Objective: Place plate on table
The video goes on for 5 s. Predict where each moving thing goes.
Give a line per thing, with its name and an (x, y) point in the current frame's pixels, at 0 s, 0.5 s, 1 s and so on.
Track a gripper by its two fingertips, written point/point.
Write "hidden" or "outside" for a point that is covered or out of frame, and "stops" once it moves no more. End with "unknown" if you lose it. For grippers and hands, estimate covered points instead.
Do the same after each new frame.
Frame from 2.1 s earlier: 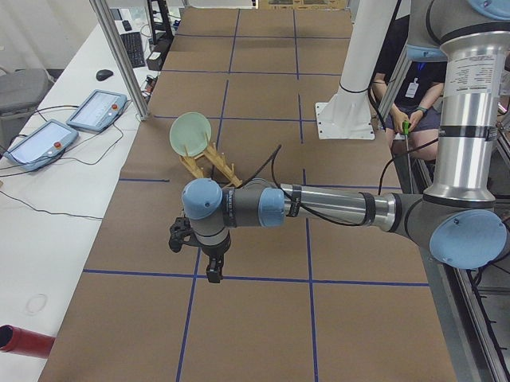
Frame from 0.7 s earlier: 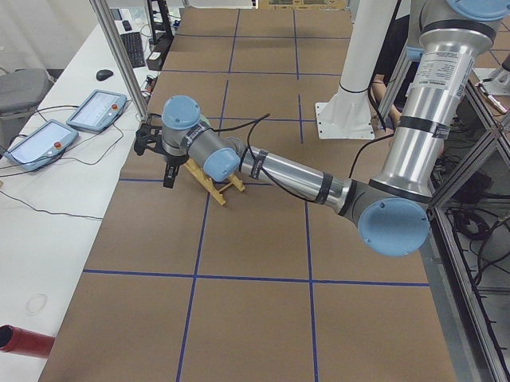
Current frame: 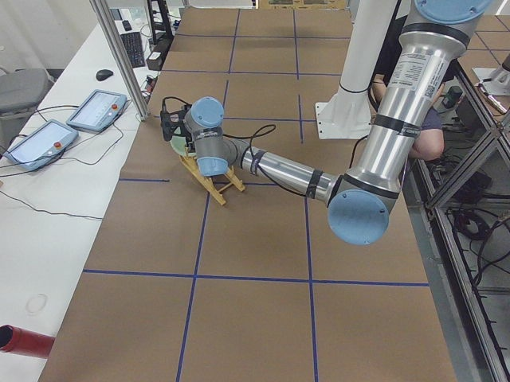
pale green plate: (190, 134) (190, 134) (190, 134) (190, 134) (190, 133) (190, 132) (190, 129) (185, 124) (190, 114) (204, 102) (217, 89)
robot's left gripper: (187, 145)/(184, 120) (195, 127)/(188, 105) (192, 123)/(185, 102) (189, 121)/(184, 106) (187, 117)/(185, 111) (186, 112)/(186, 111) (188, 109)/(188, 109) (182, 103)/(182, 103) (178, 88)/(178, 87) (185, 66)/(184, 65) (214, 65)/(214, 64)

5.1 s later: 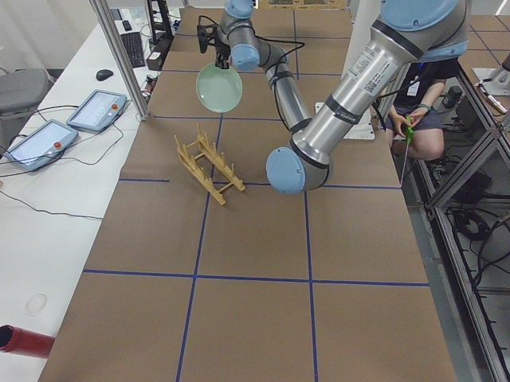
pale green plate: (219, 88) (228, 103) (237, 119) (244, 132) (247, 136) (250, 140) stops
robot's left gripper: (218, 67)/(218, 66) (236, 88)/(236, 88) (245, 111)/(245, 111) (260, 126)/(260, 126) (262, 130)/(266, 128) (258, 115)/(268, 109) (232, 102)/(241, 91) (198, 132)/(209, 117) (203, 230)/(216, 207) (229, 295)/(237, 266) (233, 292)/(239, 263)

